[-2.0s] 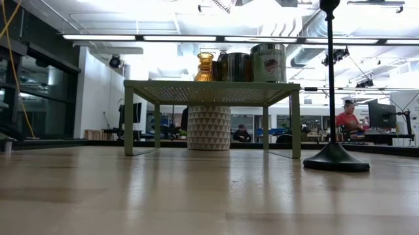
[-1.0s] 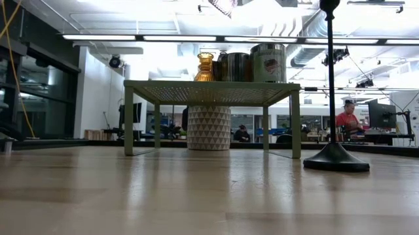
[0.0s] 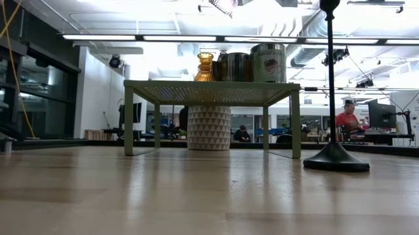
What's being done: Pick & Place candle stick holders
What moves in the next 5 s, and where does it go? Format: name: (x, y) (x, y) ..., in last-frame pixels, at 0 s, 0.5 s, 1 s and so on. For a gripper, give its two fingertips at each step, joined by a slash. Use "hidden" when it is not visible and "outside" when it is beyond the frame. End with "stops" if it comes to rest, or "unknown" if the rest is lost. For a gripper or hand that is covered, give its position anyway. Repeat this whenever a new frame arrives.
pink ribbed glass candle holder: (224, 3) (221, 2) (217, 2) (212, 2) (208, 1) (189, 1) (177, 5) (167, 17) (177, 37) (184, 55) (190, 62)
robot's left gripper: outside outside outside outside outside outside outside (178, 8)/(187, 4) (192, 32)/(201, 28) (197, 54)/(206, 51) (197, 59)/(206, 57)
robot's right gripper: outside outside outside outside outside outside outside/(285, 1) outside stops

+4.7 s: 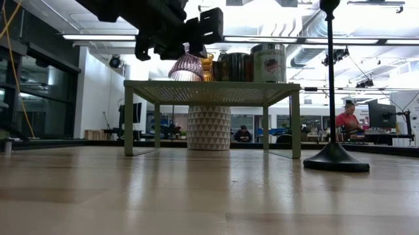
pink ribbed glass candle holder: (187, 62) (192, 63) (196, 63) stops
robot's left gripper: (195, 57)/(205, 56) (197, 60)/(206, 58) (200, 61)/(210, 58) (205, 61)/(214, 59) (203, 64)/(218, 62) (204, 66)/(220, 64) (203, 66)/(219, 64) (202, 64)/(219, 62) (203, 61)/(220, 59) (208, 51)/(224, 50) (208, 51)/(224, 50)

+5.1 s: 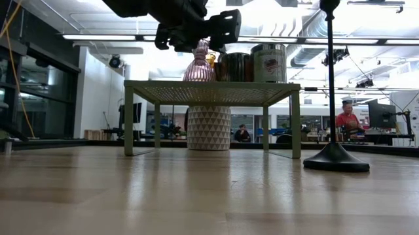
robot's left gripper: (208, 51)/(224, 50) (203, 48)/(219, 49) (201, 37)/(218, 37) outside (172, 2)/outside (144, 41)/(144, 41) (135, 29)/(135, 29) (156, 53)/(156, 53) (172, 68)/(172, 68) (179, 77)/(179, 77) (180, 75)/(180, 75)

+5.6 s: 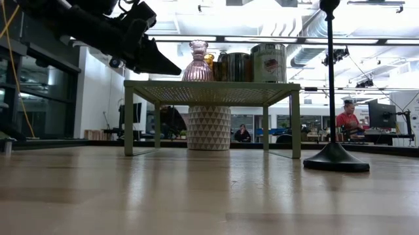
robot's left gripper: (181, 72)/(181, 72) (184, 72)/(184, 72) (186, 73)/(186, 73) (186, 73)/(186, 73) (176, 60)/(176, 60) (149, 24)/(149, 24) (146, 9)/(146, 8) (143, 18)/(145, 8) (132, 19)/(132, 7) (130, 21)/(130, 9) (129, 23)/(130, 10)
robot's right gripper: outside outside outside outside outside outside outside outside outside outside/(329, 1) outside/(325, 9)

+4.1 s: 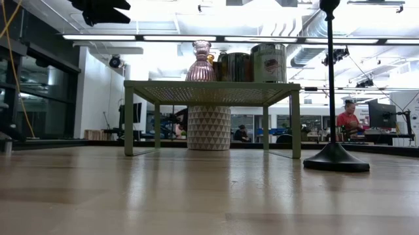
tall black candlestick holder: (335, 81) (335, 81) (335, 81) (335, 81) (335, 81) (346, 79) (361, 76) (317, 58) (270, 40) (203, 20) (149, 4)
robot's left gripper: (130, 20)/(131, 8) (129, 23)/(130, 10) (129, 23)/(130, 10) (129, 23)/(129, 11) (129, 23)/(129, 11) (129, 23)/(129, 11) (129, 24)/(130, 11) (131, 23)/(131, 10) (134, 6)/outside outside outside
robot's right gripper: outside outside/(331, 8) outside/(326, 12) outside/(326, 10) outside/(329, 8) outside/(330, 7) outside outside outside outside outside

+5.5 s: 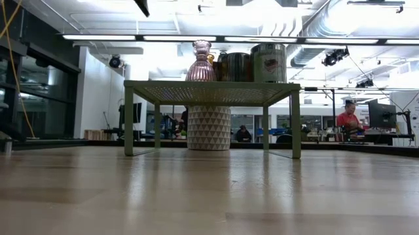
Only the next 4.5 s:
tall black candlestick holder: (143, 2) (141, 1) (142, 2) (144, 3) (146, 4) (148, 5) (152, 8) (157, 18) (163, 30) (170, 42)
robot's left gripper: outside outside outside outside outside outside outside outside (181, 18)/(181, 18) (176, 30)/(176, 30)

